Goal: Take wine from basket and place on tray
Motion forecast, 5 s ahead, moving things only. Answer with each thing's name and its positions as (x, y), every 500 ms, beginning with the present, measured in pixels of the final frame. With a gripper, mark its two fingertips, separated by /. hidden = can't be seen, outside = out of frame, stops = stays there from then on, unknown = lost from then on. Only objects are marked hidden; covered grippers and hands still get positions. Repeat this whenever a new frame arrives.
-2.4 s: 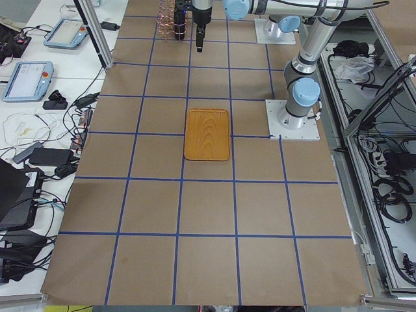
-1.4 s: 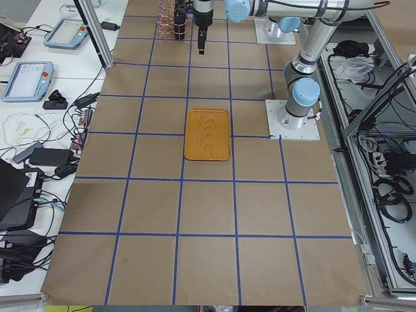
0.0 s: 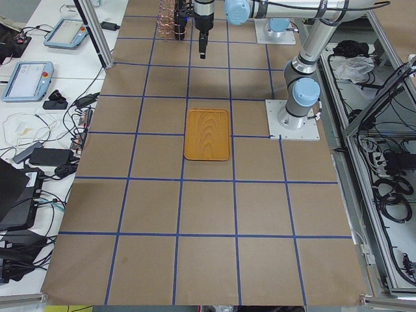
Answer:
robot's right gripper: outside outside outside outside outside outside (199, 10)/(200, 7) (197, 38)/(198, 34) (202, 49)/(204, 45) (204, 49)/(206, 44) (196, 23)/(199, 13)

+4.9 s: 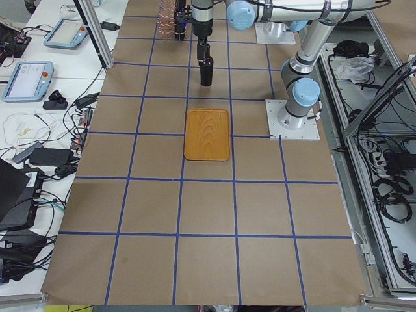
robot's left gripper: (201, 66)/(203, 53) (201, 65)/(203, 53) (202, 58)/(204, 46) (208, 48)/(210, 35) (211, 48)/(213, 36) (210, 52)/(213, 39) (208, 53)/(210, 41) (208, 53)/(210, 42) (208, 55)/(210, 44) (209, 56)/(211, 47) (211, 56)/(212, 50)
robot's right gripper: (197, 31)/(201, 22) (195, 1)/outside outside outside stops

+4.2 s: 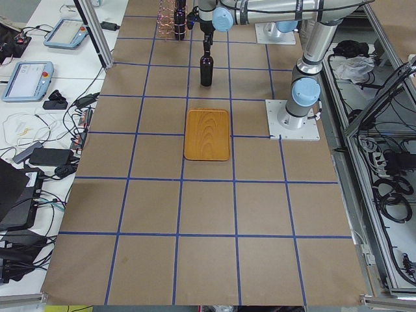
robot's left gripper: (208, 55)/(210, 46) (209, 56)/(211, 47) (211, 55)/(212, 50) (210, 52)/(210, 52) (210, 53)/(211, 49) (210, 52)/(212, 41) (204, 44)/(207, 33) (200, 46)/(202, 33) (201, 54)/(203, 42) (203, 56)/(205, 44) (203, 55)/(205, 46)

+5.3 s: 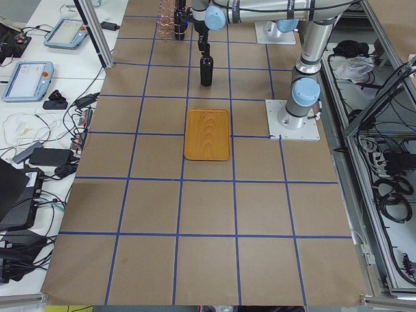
dark wine bottle: (207, 68) (206, 68) (206, 68) (205, 68) (201, 69) (202, 86) (205, 105) (205, 112) (204, 118) stops
robot's left gripper: (204, 55)/(206, 48) (205, 55)/(207, 49) (206, 55)/(207, 50) (205, 54)/(206, 50) (200, 52)/(201, 48) (200, 68)/(202, 64) (204, 94)/(206, 88) (203, 104)/(205, 99) (202, 107)/(204, 101) (202, 108)/(205, 101) (204, 103)/(210, 88)

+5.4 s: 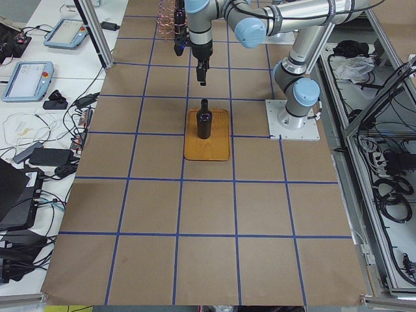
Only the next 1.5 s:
robot's left gripper: (203, 84)/(206, 69) (201, 62)/(202, 49) (202, 49)/(204, 37) (203, 48)/(205, 35)

